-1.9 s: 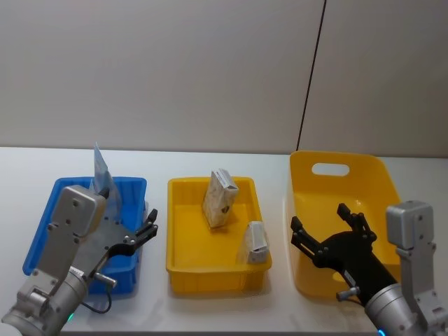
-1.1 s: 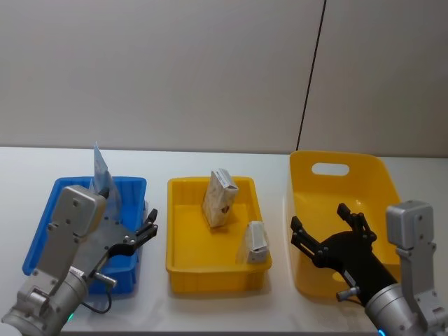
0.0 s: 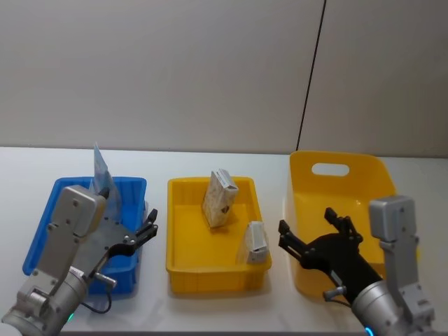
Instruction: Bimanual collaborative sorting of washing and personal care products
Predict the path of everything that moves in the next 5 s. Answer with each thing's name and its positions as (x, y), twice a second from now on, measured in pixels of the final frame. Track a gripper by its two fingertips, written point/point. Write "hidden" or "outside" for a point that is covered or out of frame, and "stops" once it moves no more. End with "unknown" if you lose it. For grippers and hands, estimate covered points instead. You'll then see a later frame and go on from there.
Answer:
small beige carton: (253, 245) (253, 245) (253, 245) (253, 245) (253, 245) (253, 245) (247, 244) (244, 238) (241, 230) (244, 200) (277, 166)
robot's right gripper: (281, 223)/(326, 210) (257, 231)/(301, 220) (242, 239)/(285, 232) (234, 239)/(277, 233) (229, 241)/(271, 237) (227, 243)/(265, 239) (236, 243)/(255, 241) (237, 241)/(252, 240) (235, 226)/(250, 224) (235, 196)/(249, 193) (264, 158)/(279, 155)

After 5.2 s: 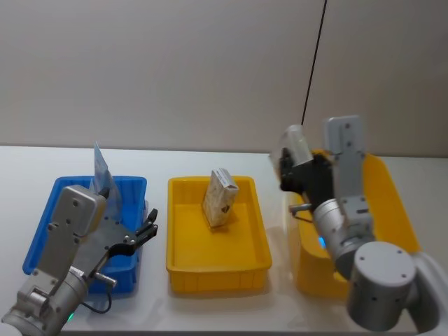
small beige carton: (290, 153) (339, 163) (351, 206) (319, 238) (313, 244) stops
robot's left gripper: (108, 191)/(154, 213) (109, 191)/(154, 213) (108, 191)/(154, 213) (108, 191)/(154, 213) (108, 191)/(154, 213) (97, 188)/(143, 209) (79, 190)/(127, 207) (77, 199)/(122, 213) (68, 203)/(113, 215) (67, 209)/(111, 221) (75, 219)/(107, 228)
robot's right gripper: (287, 150)/(303, 147) (333, 158)/(349, 157) (348, 181)/(360, 179) (336, 187)/(370, 183) (321, 179)/(366, 171) (315, 174)/(361, 165) stops

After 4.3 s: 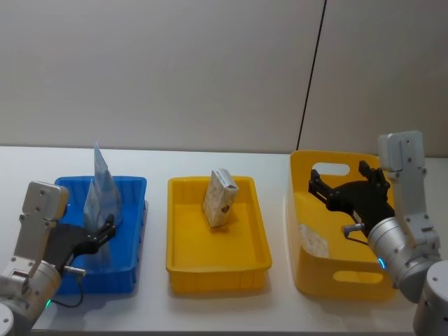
light blue and white tube: (96, 226) (92, 226) (88, 226) (86, 226) (88, 210) (97, 179) (127, 156) (168, 141) (184, 137) (193, 137) (202, 136)
robot's left gripper: (66, 206)/(110, 218) (71, 214)/(111, 226) (79, 223)/(100, 229) (80, 227)/(94, 231) (83, 210)/(95, 214) (89, 174)/(101, 178) (119, 144)/(131, 150) (166, 133)/(177, 140) (190, 131)/(202, 138) (197, 130)/(208, 138) (199, 130)/(210, 138)
robot's right gripper: (313, 172)/(359, 163) (313, 172)/(359, 163) (313, 172)/(359, 163) (313, 172)/(359, 163) (313, 172)/(359, 163) (313, 172)/(359, 163) (313, 172)/(359, 163) (313, 172)/(359, 163) (305, 175)/(350, 164) (278, 185)/(320, 165) (245, 198)/(281, 169)

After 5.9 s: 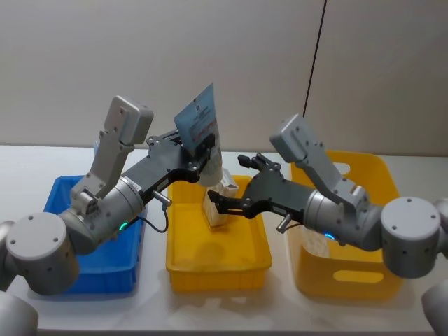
light blue and white tube: (203, 136) (203, 136) (203, 136) (203, 139) (203, 141) (205, 141) (217, 135) (243, 123) (282, 118) (315, 148) (341, 200)
robot's left gripper: (200, 130)/(211, 138) (200, 130)/(211, 138) (200, 130)/(211, 138) (200, 130)/(211, 137) (199, 130)/(212, 138) (191, 123)/(222, 143) (187, 121)/(226, 146) stops
robot's right gripper: (209, 194)/(238, 159) (203, 188)/(230, 152) (197, 181)/(223, 145) (193, 175)/(213, 149) (192, 173)/(206, 153) (194, 168)/(203, 156) (205, 154)/(212, 148) (232, 137)/(238, 133) (270, 130)/(276, 128) (322, 140)/(327, 139) (351, 167)/(367, 166)

